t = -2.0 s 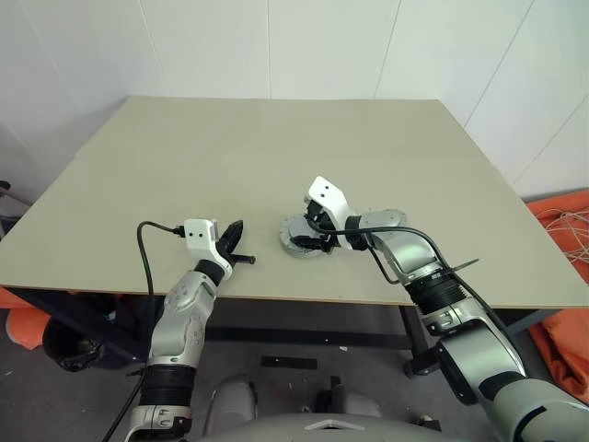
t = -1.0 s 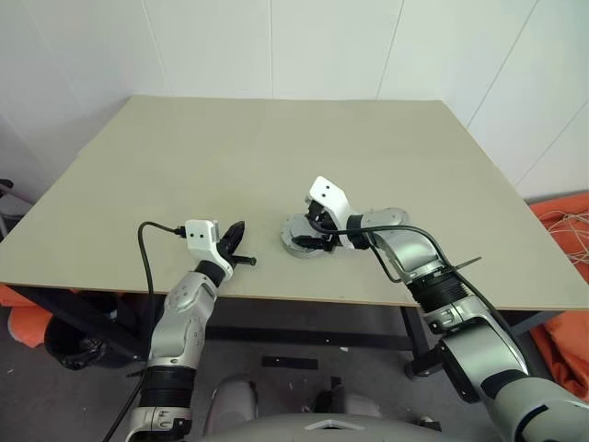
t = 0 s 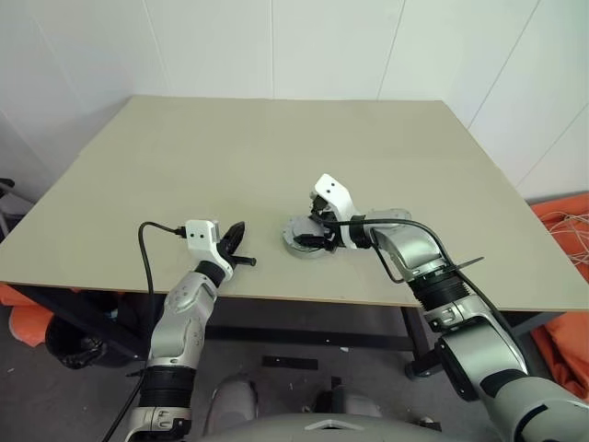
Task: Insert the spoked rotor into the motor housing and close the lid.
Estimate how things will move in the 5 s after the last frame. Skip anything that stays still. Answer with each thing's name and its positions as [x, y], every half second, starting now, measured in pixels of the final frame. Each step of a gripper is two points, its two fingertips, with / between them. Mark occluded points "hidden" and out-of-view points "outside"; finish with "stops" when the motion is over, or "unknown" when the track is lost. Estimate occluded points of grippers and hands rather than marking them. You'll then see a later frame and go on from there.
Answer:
left gripper: [243, 221]/[245, 222] [246, 203]/[248, 204] [296, 215]/[297, 218] [300, 221]/[300, 224] [302, 224]/[302, 227] stops
right gripper: [294, 239]/[308, 216] [293, 239]/[307, 216] [289, 239]/[304, 216] [288, 242]/[304, 217] [292, 245]/[309, 218] [312, 243]/[327, 220] [315, 215]/[321, 219] [314, 222]/[327, 234] [313, 228]/[330, 247] [309, 227]/[324, 250] [307, 223]/[322, 249]

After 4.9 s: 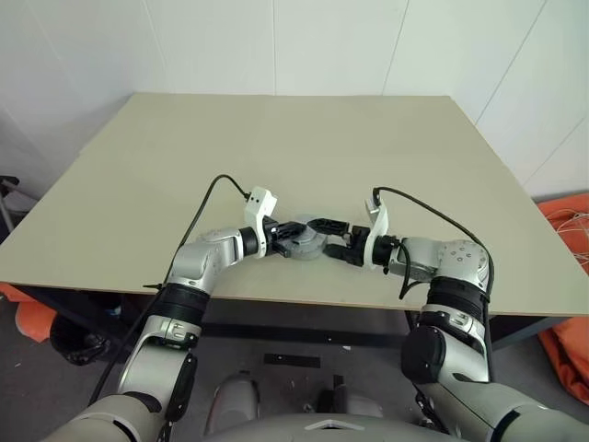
round gray lid: [305, 234] [300, 231] [298, 230] [294, 230] [286, 199] [282, 189] [279, 188] [274, 189] [270, 190] [268, 195] [243, 198]
gray motor housing: [305, 239] [300, 236] [298, 235] [294, 236] [286, 204] [282, 194] [279, 194] [274, 194] [270, 195] [268, 200] [243, 204]
left gripper: [306, 225]/[306, 227] [305, 221]/[305, 224] [305, 219]/[305, 222] [294, 193]/[295, 196] [255, 213]/[256, 217] [256, 197]/[260, 217] [260, 189]/[262, 210] [261, 183]/[261, 202] [261, 181]/[260, 198] [258, 186]/[258, 203] [233, 190]/[235, 205]
right gripper: [306, 223]/[322, 250] [309, 225]/[320, 243] [310, 230]/[318, 240] [307, 228]/[315, 239] [300, 198]/[308, 210] [296, 189]/[304, 202] [292, 188]/[301, 202] [287, 189]/[296, 202] [287, 191]/[297, 205] [303, 196]/[316, 216] [310, 199]/[326, 223]

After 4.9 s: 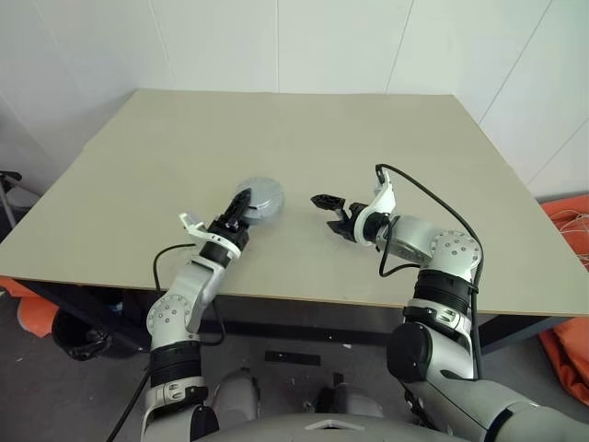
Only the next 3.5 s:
round gray lid: [260, 197] [177, 203] [175, 221] [176, 224] [177, 224] hidden hidden [175, 226]
gray motor housing: [260, 203] [178, 208] [176, 226] [177, 227] [177, 227] hidden hidden [176, 229]
left gripper: [249, 189]/[250, 204] [168, 195]/[172, 209] [166, 214]/[170, 227] [167, 207]/[171, 237] [149, 217]/[159, 242] [212, 163]/[206, 202] [215, 201]/[215, 217] [213, 222]/[215, 224]
right gripper: [310, 199]/[327, 223] [307, 199]/[323, 222] [306, 199]/[321, 222] [305, 200]/[320, 223] [304, 199]/[319, 222] [298, 198]/[318, 217] [341, 207]/[351, 214] [367, 216]/[371, 215]

